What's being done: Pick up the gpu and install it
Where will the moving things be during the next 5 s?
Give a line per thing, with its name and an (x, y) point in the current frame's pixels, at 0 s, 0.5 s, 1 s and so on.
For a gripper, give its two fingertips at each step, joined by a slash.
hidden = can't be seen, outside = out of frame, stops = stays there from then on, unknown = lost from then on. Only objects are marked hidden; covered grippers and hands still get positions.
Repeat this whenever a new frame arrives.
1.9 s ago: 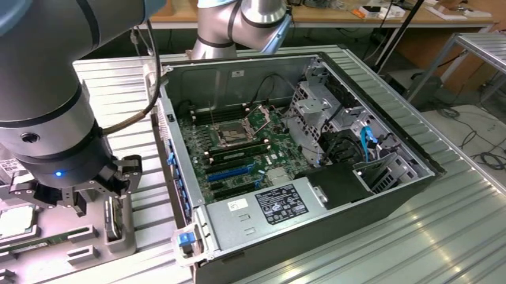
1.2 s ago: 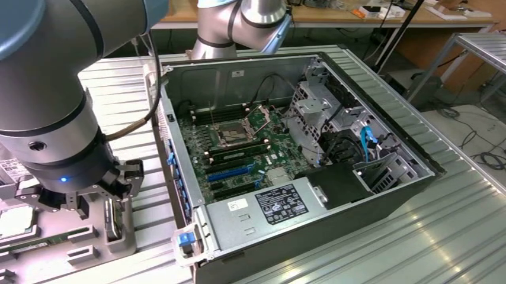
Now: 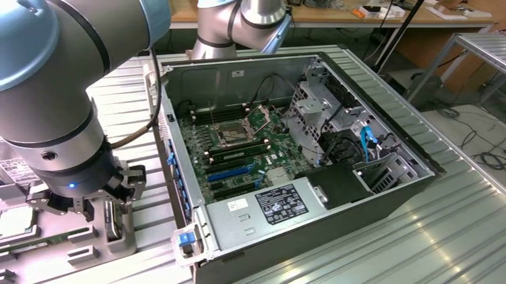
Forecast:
gripper: (124, 209)/(94, 215) (123, 200)/(93, 206) (123, 200)/(93, 206) (123, 200)/(93, 206) (123, 200)/(93, 206) (125, 200)/(91, 206) (122, 201)/(95, 206) (119, 202)/(100, 205) stops

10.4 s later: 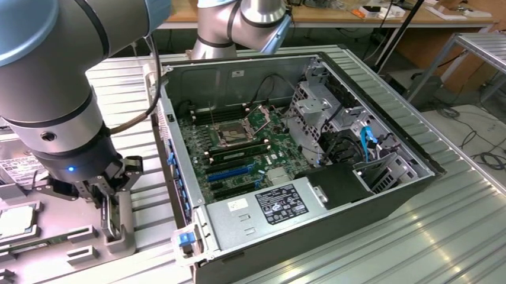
graphics card: (110, 196) (108, 193) (107, 190) (106, 188) (105, 186) (104, 185) (103, 183) (103, 182) (102, 180) stops
gripper: (114, 200)/(103, 202) (113, 197)/(101, 199) (111, 193)/(99, 195) (110, 190)/(98, 193) (108, 186)/(96, 189) (108, 185)/(95, 188) (108, 185)/(95, 188) (108, 184)/(95, 187) (106, 182)/(93, 184) stops

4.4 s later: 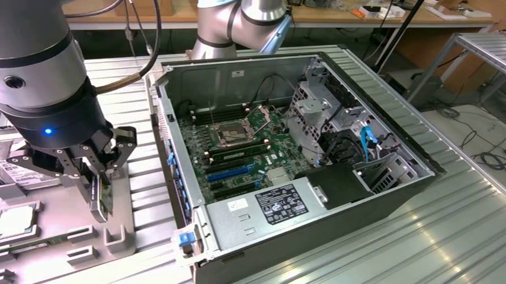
graphics card: (100, 177) (100, 177) (99, 175) (98, 171) (97, 168) (95, 165) (94, 162) (92, 158) (91, 154) (90, 151) (89, 148)
gripper: (105, 179)/(92, 182) (105, 179)/(92, 181) (104, 177)/(91, 179) (103, 174)/(89, 176) (101, 170)/(87, 173) (100, 168)/(86, 170) (98, 164)/(84, 166) (97, 161)/(82, 163) (95, 157)/(80, 159) (94, 155)/(79, 157) (93, 152)/(77, 154)

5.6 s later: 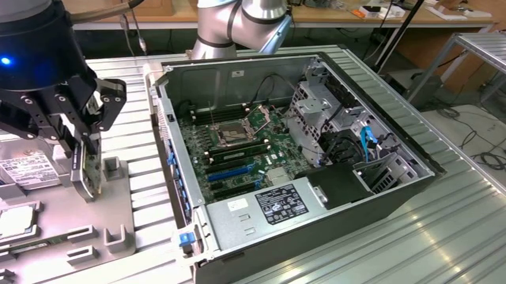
graphics card: (87, 144) (85, 141) (84, 137) (82, 133) (81, 130) (79, 125) (77, 121) (75, 116) (74, 110) (71, 104) (68, 98)
gripper: (91, 148)/(75, 150) (90, 145)/(74, 147) (88, 141)/(72, 143) (87, 138)/(70, 140) (85, 135)/(69, 137) (83, 131)/(66, 133) (81, 127)/(64, 128) (79, 120)/(61, 122) (77, 116)/(58, 117) (74, 111)/(56, 112) (72, 105)/(53, 107)

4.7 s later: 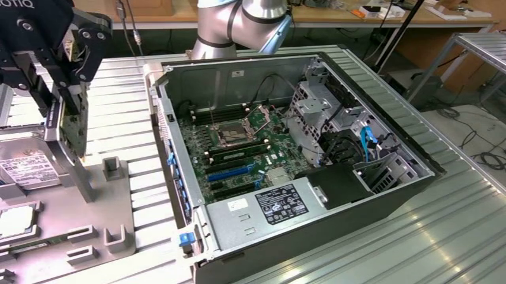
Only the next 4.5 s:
graphics card: (70, 100) (68, 96) (66, 93) (66, 91) (66, 90) (69, 89) (74, 89) (79, 88) (85, 88) (90, 88)
gripper: (73, 108)/(54, 110) (71, 103)/(52, 105) (68, 98)/(49, 99) (68, 97)/(48, 98) (68, 97)/(48, 98) (72, 96)/(52, 98) (77, 96)/(58, 97) (83, 95)/(63, 96) (88, 95)/(69, 96) (95, 94)/(76, 95)

